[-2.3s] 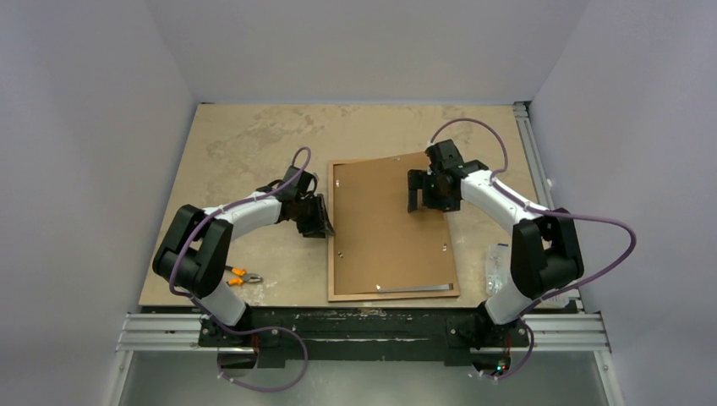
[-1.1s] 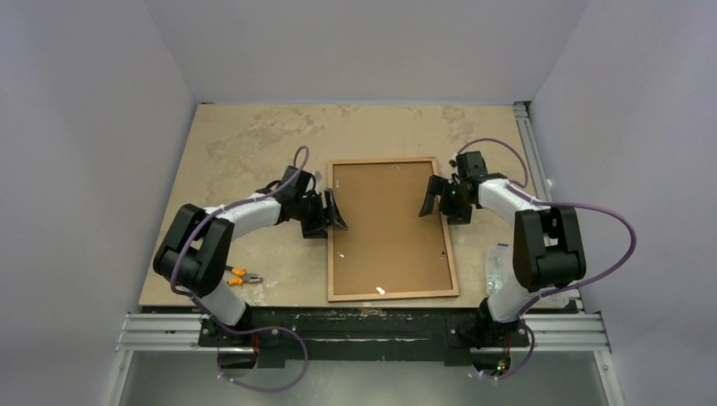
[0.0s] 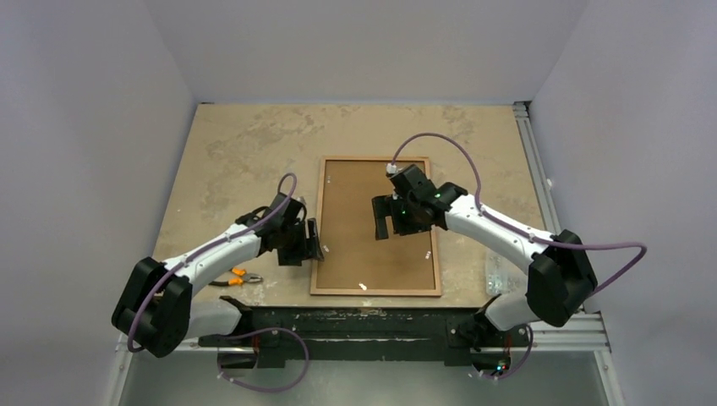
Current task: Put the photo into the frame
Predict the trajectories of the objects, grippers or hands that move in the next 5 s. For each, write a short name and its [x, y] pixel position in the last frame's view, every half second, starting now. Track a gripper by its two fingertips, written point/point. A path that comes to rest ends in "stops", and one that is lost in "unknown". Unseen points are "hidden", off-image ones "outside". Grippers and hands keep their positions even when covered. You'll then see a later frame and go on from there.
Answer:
robot's left gripper: [304, 263]/[322, 259] [315, 266]/[319, 265] [315, 265]/[319, 265] [313, 265]/[328, 261] [312, 264]/[330, 260] [324, 262]/[329, 261] [325, 261]/[328, 261] [323, 261]/[327, 260] [320, 259]/[325, 259] [309, 255]/[332, 250] [315, 245]/[334, 240]
robot's right gripper: [377, 237]/[405, 232] [348, 279]/[372, 265] [359, 281]/[377, 269] [363, 281]/[376, 273] [375, 276]/[381, 272] [375, 278]/[380, 273] [377, 278]/[383, 274] [388, 275]/[393, 271] [401, 258]/[416, 253] [425, 227]/[453, 233] [404, 235]/[431, 238]

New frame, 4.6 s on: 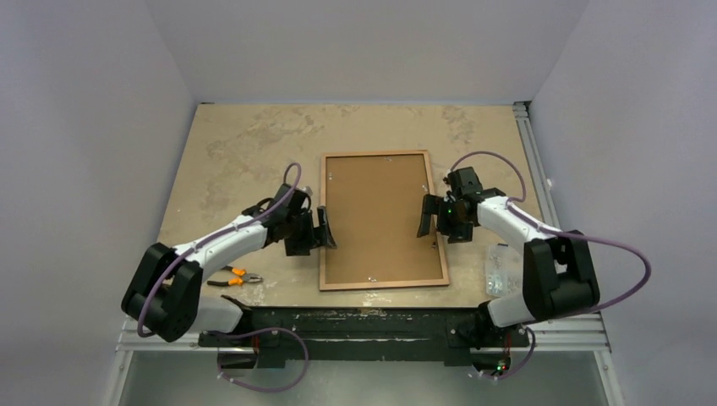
wooden picture frame: [380, 219] [374, 216] [369, 213] stops
brown backing board: [380, 219] [374, 216] [369, 213] stops
robot's left gripper: [312, 252]/[334, 247] [313, 244]/[331, 240] [308, 241]/[327, 239] [308, 238]/[317, 237] [307, 237]/[312, 237] [302, 244]/[321, 240] [303, 247]/[322, 243] [291, 241]/[315, 234] [293, 208]/[316, 200] stops
robot's right gripper: [420, 234]/[447, 240] [402, 235]/[428, 238] [400, 234]/[425, 237] [398, 234]/[423, 236] [398, 234]/[424, 236] [405, 241]/[428, 240] [422, 238]/[422, 238] [407, 232]/[433, 233] [400, 187]/[424, 189] [407, 181]/[421, 182] [420, 183]/[420, 183]

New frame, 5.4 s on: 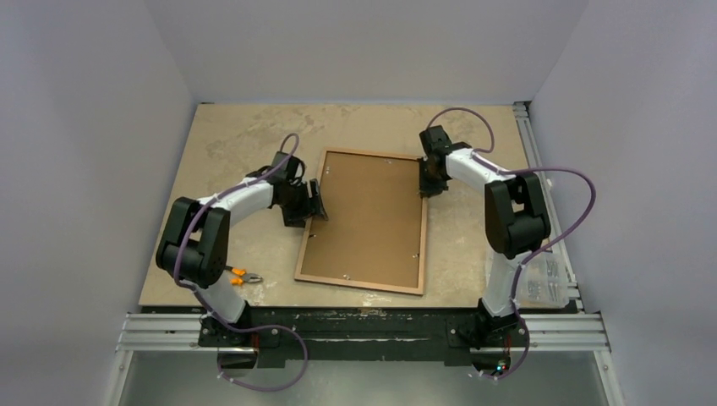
wooden picture frame: [366, 220] [370, 231] [373, 242] [374, 244] [374, 244] [375, 245] [376, 247] [378, 243] [376, 235] [371, 231] [371, 231]
brown backing board: [366, 220] [370, 231] [373, 242] [374, 244] [374, 244] [375, 245] [376, 247] [378, 243] [376, 235] [371, 231] [371, 231]
robot's left gripper: [309, 225]/[327, 219] [314, 257]/[334, 251] [306, 211]/[331, 204] [310, 198]/[329, 195] [316, 193]/[329, 193] [320, 194]/[322, 194] [311, 209]/[332, 204] [321, 237]/[339, 228] [352, 181]/[370, 173] [304, 224]/[330, 217] [301, 274]/[323, 262]
robot's right gripper: [425, 195]/[425, 195] [430, 213]/[431, 213] [421, 210]/[433, 211] [420, 209]/[434, 210] [420, 210]/[434, 210] [418, 210]/[433, 211] [416, 212]/[440, 214] [416, 236]/[439, 239] [403, 252]/[427, 254] [403, 237]/[429, 241] [422, 170]/[448, 180]

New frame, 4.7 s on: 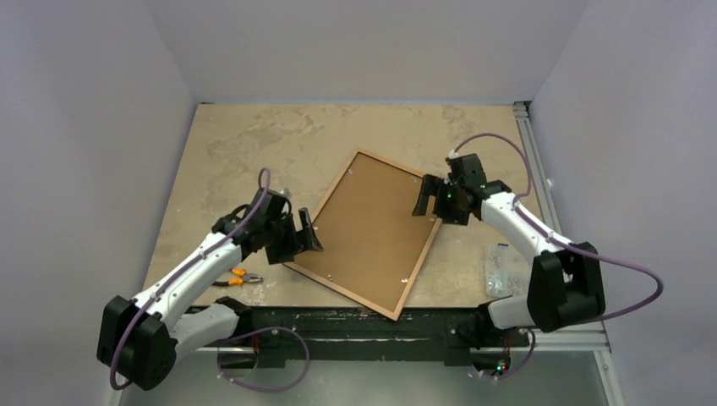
wooden picture frame: [371, 231] [373, 231] [389, 227] [384, 213] [378, 204] [375, 205] [371, 220] [369, 231] stops
brown backing board: [371, 231] [373, 231] [389, 227] [384, 213] [378, 204] [375, 205] [371, 220] [369, 231] stops
robot's left gripper: [296, 258]/[321, 248] [306, 277]/[327, 263] [321, 267]/[339, 251] [311, 209]/[333, 197] [291, 218]/[317, 210] [297, 235]/[321, 226] [296, 262]/[320, 255] [288, 257]/[314, 249] [291, 255]/[316, 247] [291, 255]/[316, 247] [287, 232]/[313, 222]
robot's right gripper: [414, 213]/[440, 220] [423, 157]/[448, 165] [419, 165]/[442, 173] [439, 204]/[463, 214] [429, 214]/[452, 225] [423, 217]/[447, 226] [421, 238]/[447, 243] [421, 237]/[449, 243] [429, 239]/[447, 242] [442, 238]/[443, 238] [426, 237]/[446, 240]

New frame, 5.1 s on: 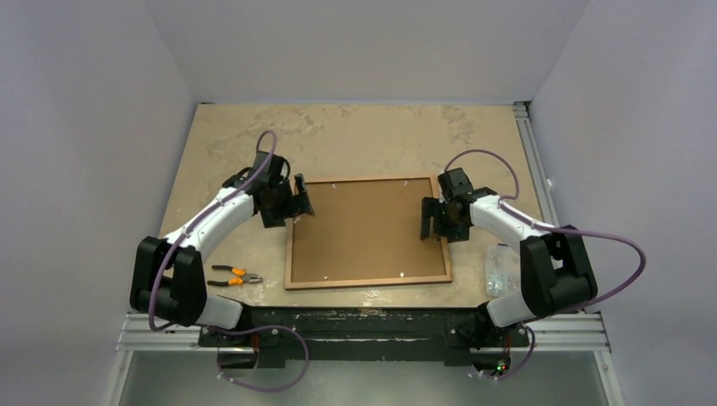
wooden picture frame: [367, 231] [367, 231] [367, 231] [377, 233] [383, 234] [383, 234] [383, 234] [378, 234] [362, 233] [344, 232] [335, 232]
brown backing board: [367, 231] [367, 231] [367, 231] [377, 233] [383, 234] [383, 234] [383, 234] [378, 234] [362, 233] [344, 232] [335, 232]
robot's left gripper: [287, 223]/[312, 214] [284, 218]/[308, 212] [283, 222]/[301, 220] [303, 230]/[319, 228] [304, 232]/[316, 231] [304, 231]/[306, 231] [304, 225]/[310, 224] [301, 223]/[312, 222] [291, 220]/[317, 216] [322, 241]/[348, 254] [375, 267]/[391, 291]
robot's right gripper: [423, 237]/[446, 240] [418, 234]/[444, 238] [419, 234]/[444, 238] [430, 227]/[455, 235] [432, 227]/[457, 235] [432, 227]/[457, 235] [432, 227]/[457, 235] [431, 228]/[457, 235] [426, 229]/[451, 235] [389, 237]/[412, 242] [404, 223]/[424, 232]

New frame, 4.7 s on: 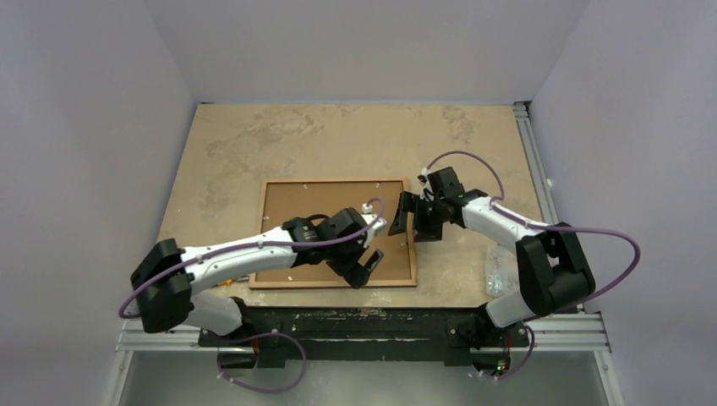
wooden picture frame: [335, 232] [335, 232] [334, 232] [332, 233] [331, 233] [332, 233] [329, 234] [324, 236] [322, 233] [323, 225] [324, 218]
brown backing board: [335, 232] [335, 232] [334, 232] [332, 233] [331, 233] [332, 233] [329, 234] [324, 236] [322, 233] [323, 225] [324, 218]
robot's left gripper: [345, 260]/[366, 281] [383, 273]/[394, 289] [387, 281]/[389, 284] [388, 270]/[390, 273] [387, 262]/[393, 272] [383, 275]/[390, 289] [390, 284]/[391, 285] [389, 276]/[390, 277] [389, 266]/[393, 274] [372, 245]/[386, 272] [372, 247]/[374, 251]
robot's right gripper: [390, 232]/[412, 239] [412, 230]/[431, 241] [411, 240]/[428, 252] [404, 246]/[413, 261] [403, 235]/[407, 249] [406, 242]/[414, 255] [406, 250]/[416, 263] [402, 255]/[410, 268] [393, 253]/[393, 254] [394, 236]/[394, 239] [394, 231]/[395, 235]

